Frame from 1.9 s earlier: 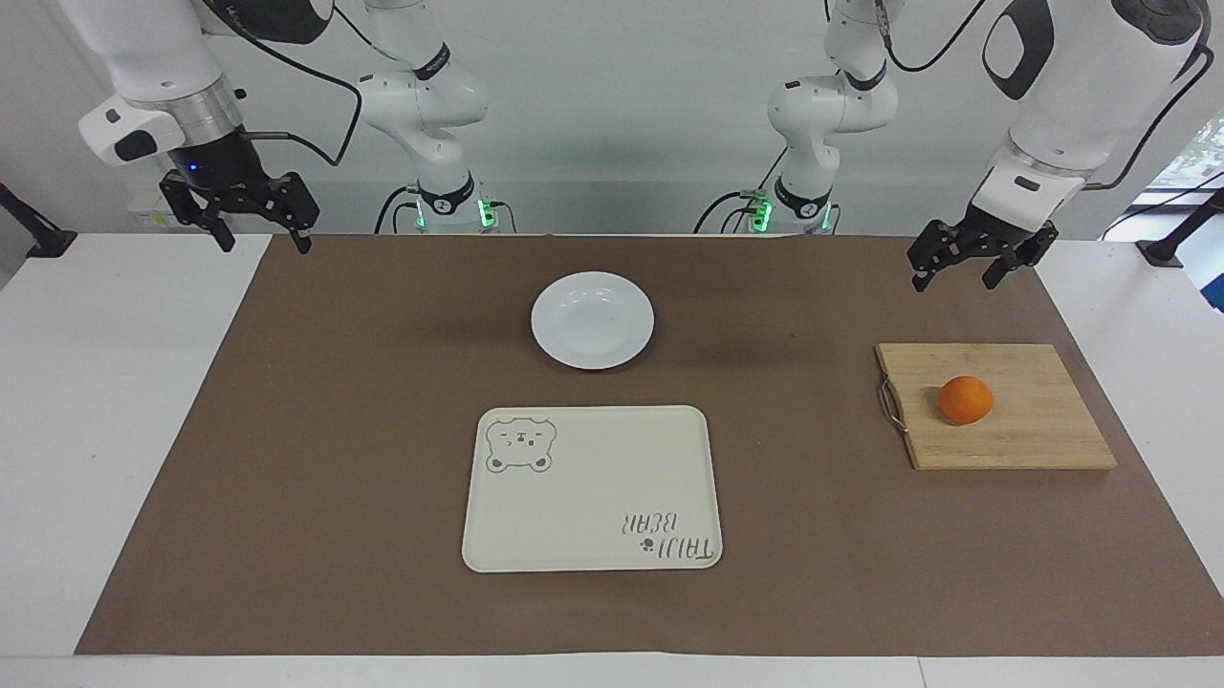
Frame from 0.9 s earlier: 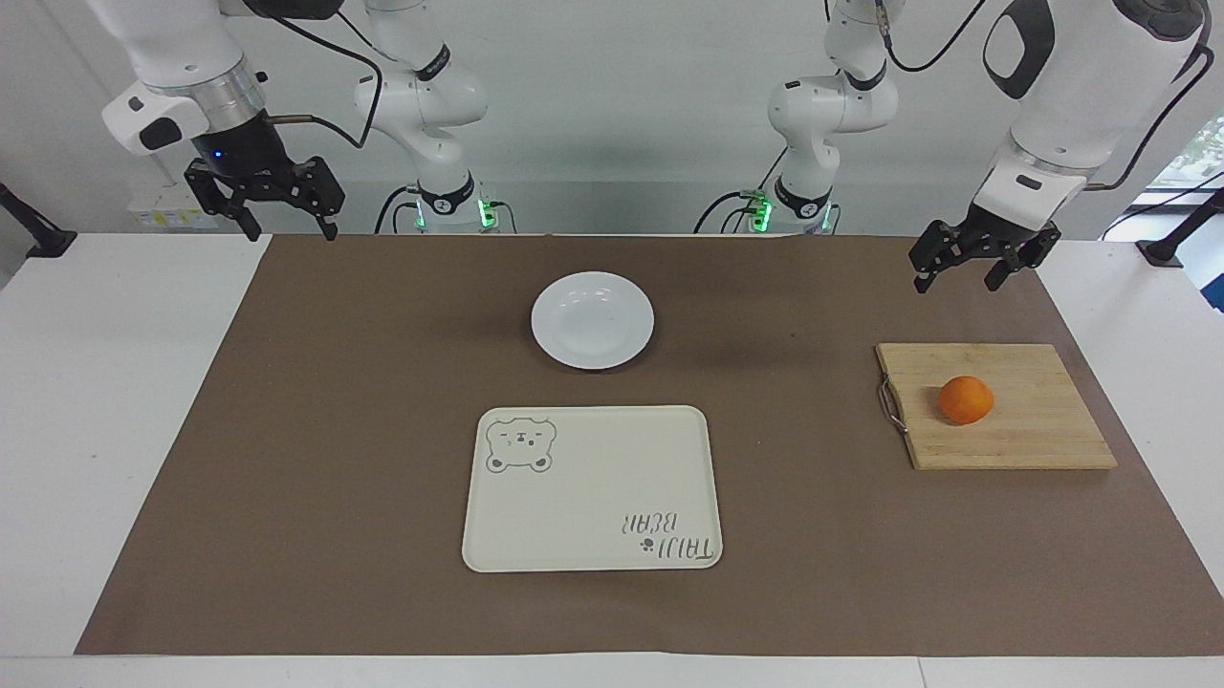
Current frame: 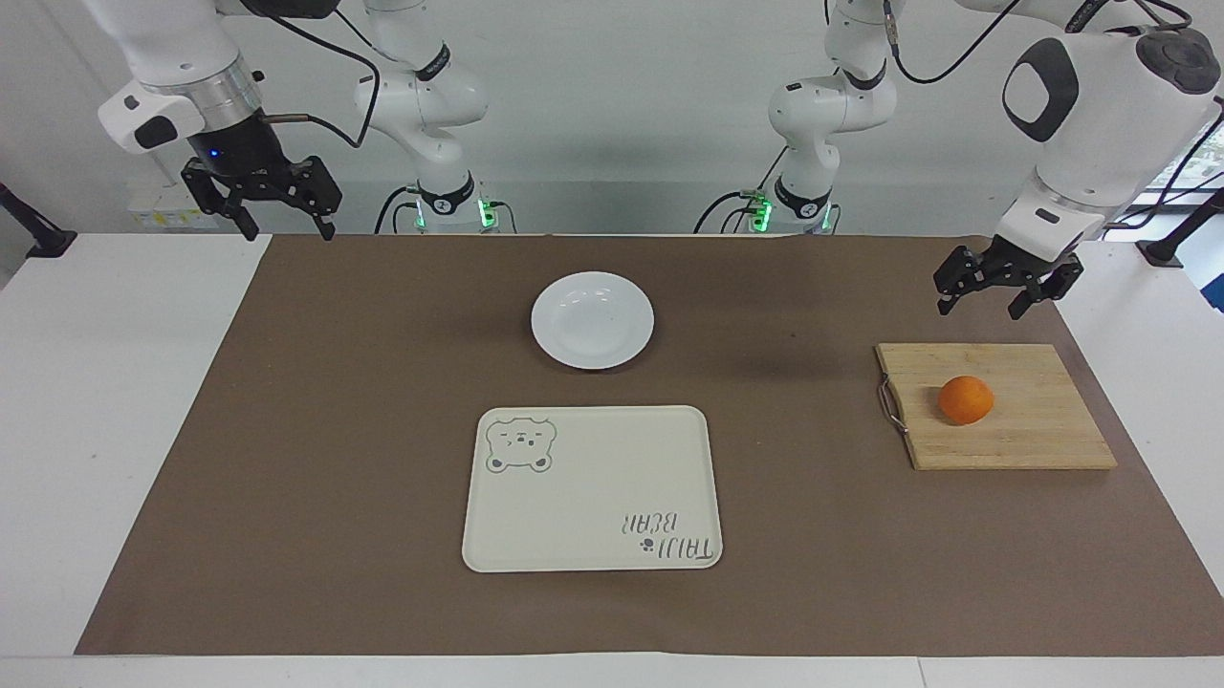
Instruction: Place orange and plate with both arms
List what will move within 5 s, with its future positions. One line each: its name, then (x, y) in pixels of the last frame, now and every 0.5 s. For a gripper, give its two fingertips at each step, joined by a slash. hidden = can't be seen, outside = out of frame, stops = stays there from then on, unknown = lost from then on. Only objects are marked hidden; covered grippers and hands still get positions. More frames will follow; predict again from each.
robot's left gripper: (947, 305)/(1014, 308) (943, 334)/(1007, 338) (941, 348)/(1001, 353) (946, 370)/(1002, 374) (944, 383)/(999, 387) (944, 395)/(997, 398) (942, 403)/(996, 408) (944, 399)/(1001, 409) (942, 400)/(999, 411) (943, 401)/(989, 410) (954, 396)/(1002, 406)

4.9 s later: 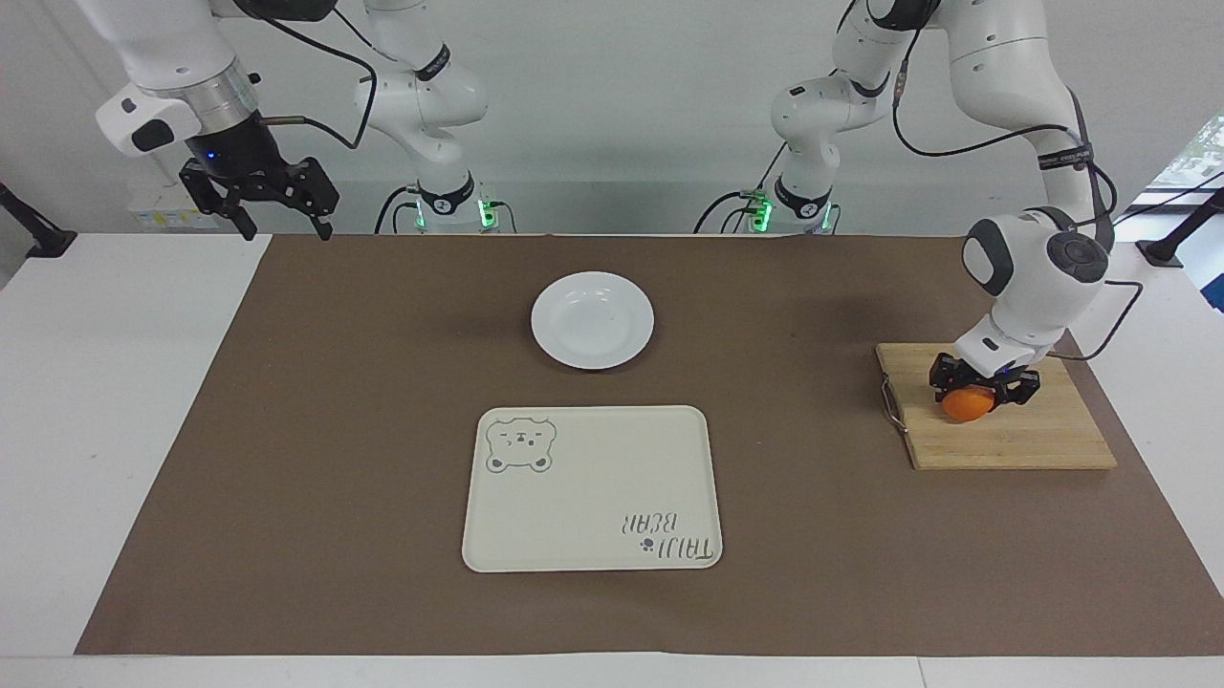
orange: (968, 399) (994, 388) (889, 388) (781, 372) (678, 343) (636, 330) (605, 326) (586, 332) stops
robot's left gripper: (948, 399)/(994, 408) (965, 387)/(1016, 397) (883, 392)/(933, 401) (775, 381)/(822, 389) (661, 350)/(706, 355) (614, 337)/(656, 341) (570, 333)/(611, 335) (597, 329)/(649, 326) (689, 358)/(743, 348) (791, 363)/(852, 358) (886, 333)/(948, 328)
robot's right gripper: (253, 233)/(324, 234) (254, 232)/(324, 233) (253, 232)/(323, 233) (252, 232)/(322, 233) (251, 232)/(321, 233) (246, 234)/(317, 235) (249, 235)/(319, 236) (252, 233)/(321, 234) (259, 234)/(328, 234) (296, 249)/(360, 244) (405, 318)/(457, 299)

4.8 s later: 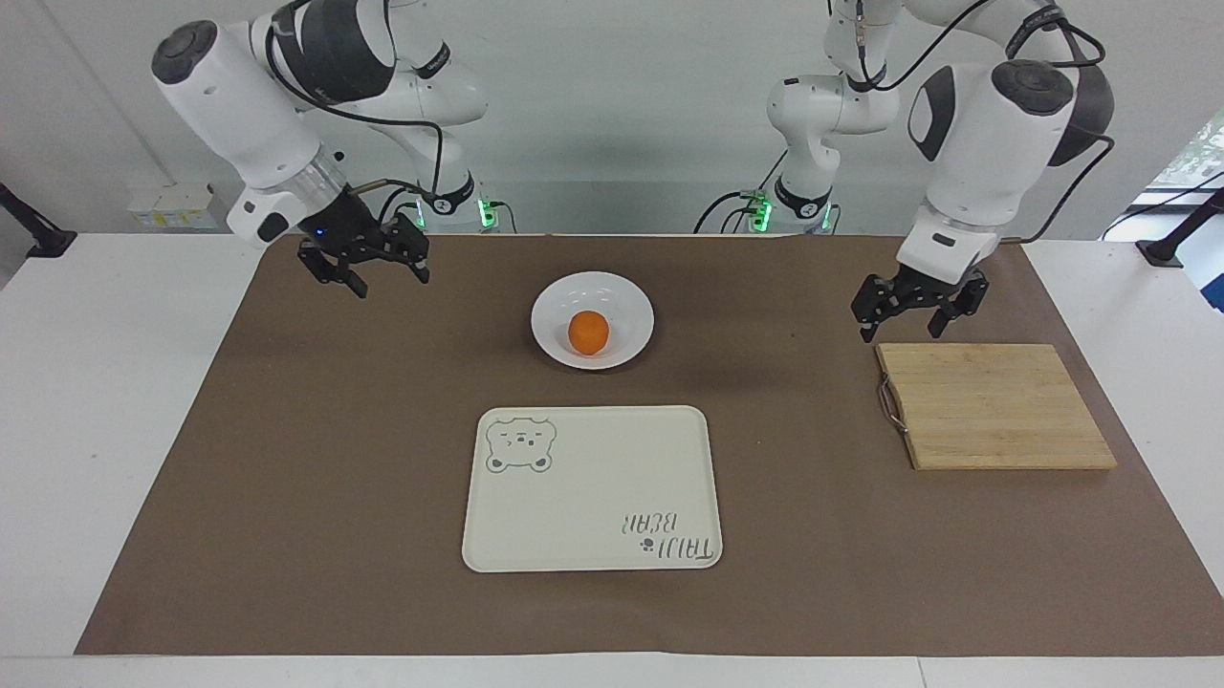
orange: (589, 333) (589, 333) (589, 333) (589, 333) (589, 333) (591, 335) (592, 342) (583, 348) (578, 370) (585, 459) (591, 470)
white plate: (593, 319) (593, 319) (593, 319) (593, 319) (593, 319) (597, 319) (597, 327) (589, 337) (585, 360) (595, 442) (601, 454)
robot's left gripper: (852, 345)/(915, 340) (928, 305)/(990, 300) (932, 276)/(996, 272) (931, 274)/(995, 271) (931, 262)/(996, 259) stops
robot's right gripper: (367, 292)/(424, 279) (465, 347)/(508, 328) (509, 341)/(547, 322) (525, 336)/(558, 317) (534, 331)/(567, 313) (549, 326)/(558, 321) (553, 328)/(556, 327) (535, 343)/(537, 341) (532, 382)/(535, 381) (540, 435)/(543, 433) (549, 448)/(552, 447)

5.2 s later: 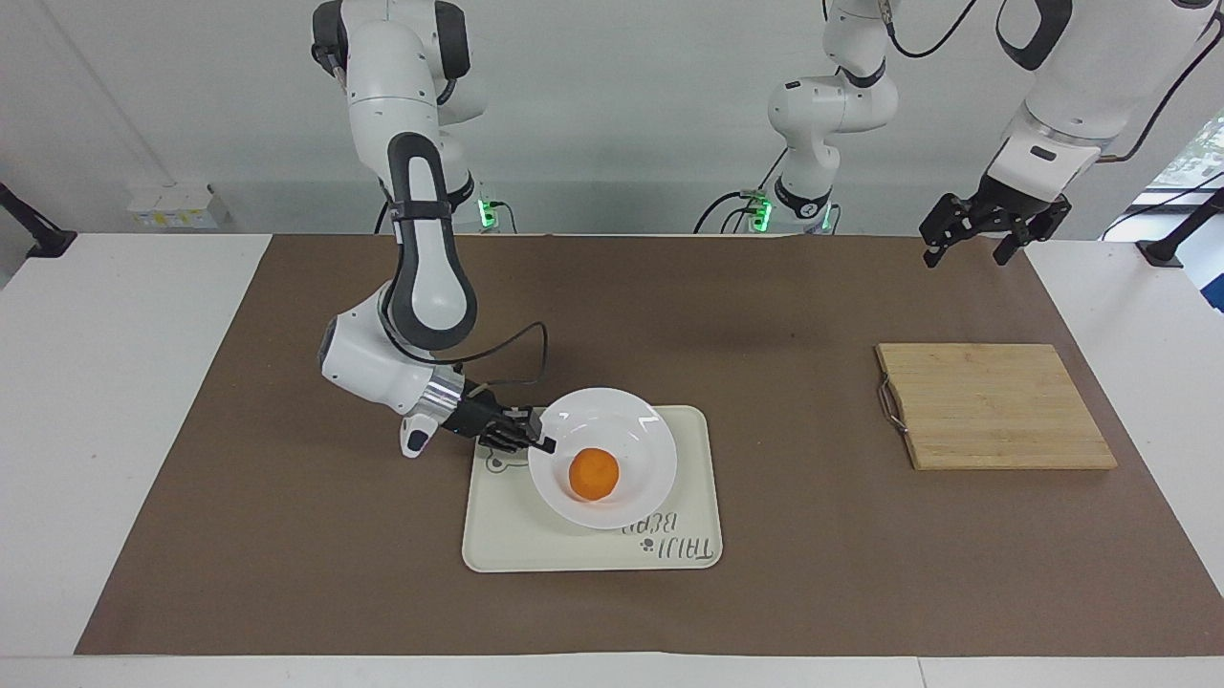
robot's right gripper: (551, 449)/(553, 448) (548, 457)/(553, 455) (518, 462)/(554, 447) (459, 459)/(512, 446) (346, 416)/(403, 412) (307, 352)/(368, 350) (309, 275)/(378, 270) (303, 252)/(374, 250) (280, 251)/(350, 252) (279, 250)/(349, 252) (259, 249)/(328, 252)

